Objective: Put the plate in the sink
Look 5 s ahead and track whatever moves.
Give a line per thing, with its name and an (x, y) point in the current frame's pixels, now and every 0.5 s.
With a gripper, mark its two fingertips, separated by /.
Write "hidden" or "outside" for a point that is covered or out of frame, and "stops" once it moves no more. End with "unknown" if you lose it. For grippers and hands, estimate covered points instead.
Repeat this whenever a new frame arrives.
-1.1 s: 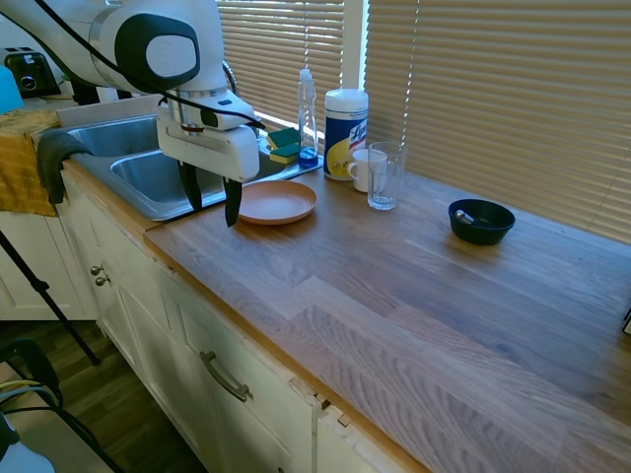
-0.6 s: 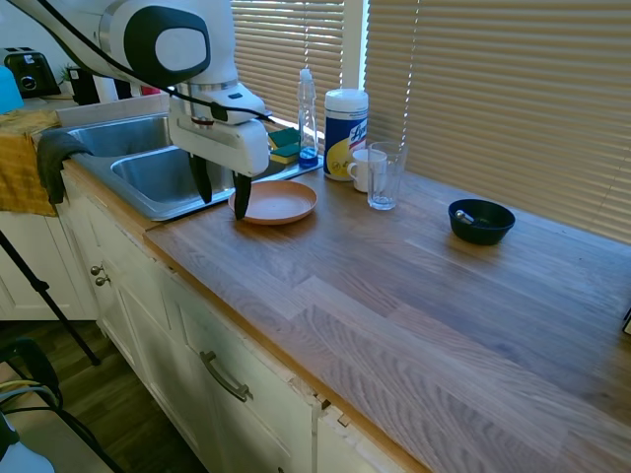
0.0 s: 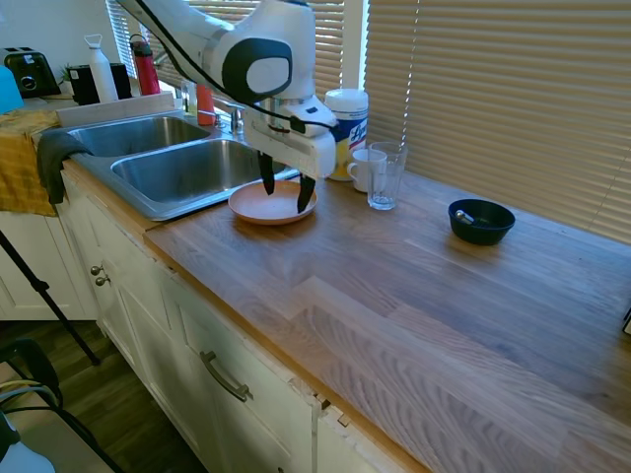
orange plate: (273, 202) (273, 202) (270, 201) (266, 199) (261, 197) (259, 196) (260, 196) (234, 156) (205, 137) (182, 143) hidden
gripper: (301, 208)/(273, 191) (312, 217)/(283, 200) (310, 219)/(280, 201) (304, 216)/(283, 203) (297, 213)/(288, 207) (295, 209)/(294, 209) (295, 209)/(295, 209) (268, 164)/(268, 164) (240, 142)/(240, 142) (212, 142)/(212, 142) (219, 180)/(219, 180)

